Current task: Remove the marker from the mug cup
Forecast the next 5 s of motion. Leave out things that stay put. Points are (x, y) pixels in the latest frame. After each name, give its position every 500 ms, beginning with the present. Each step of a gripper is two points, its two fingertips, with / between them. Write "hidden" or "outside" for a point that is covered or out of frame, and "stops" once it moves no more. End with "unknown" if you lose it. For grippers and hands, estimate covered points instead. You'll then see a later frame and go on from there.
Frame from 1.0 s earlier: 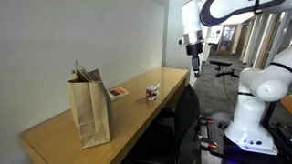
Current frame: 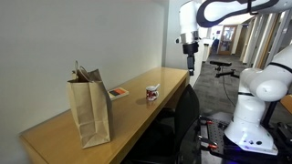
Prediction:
white marker: (154, 89) (154, 89) (154, 89) (154, 89) (154, 89) (154, 89) (154, 89) (154, 90) (153, 86) (154, 77) (157, 79)
gripper: (192, 71)/(191, 75) (172, 70)/(172, 74) (158, 77)/(158, 81) (154, 81)/(155, 84) (152, 85)/(154, 88) (153, 88)/(154, 90) (153, 89)/(154, 91) (153, 91)/(154, 93) (152, 89)/(153, 90) (153, 79)/(153, 79) (157, 82)/(156, 82)

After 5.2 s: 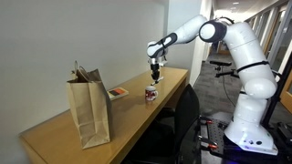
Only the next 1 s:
white marker: (157, 81) (157, 85) (157, 90)
gripper: (157, 83)/(156, 84) (157, 82)/(156, 83) (157, 76)/(154, 79)

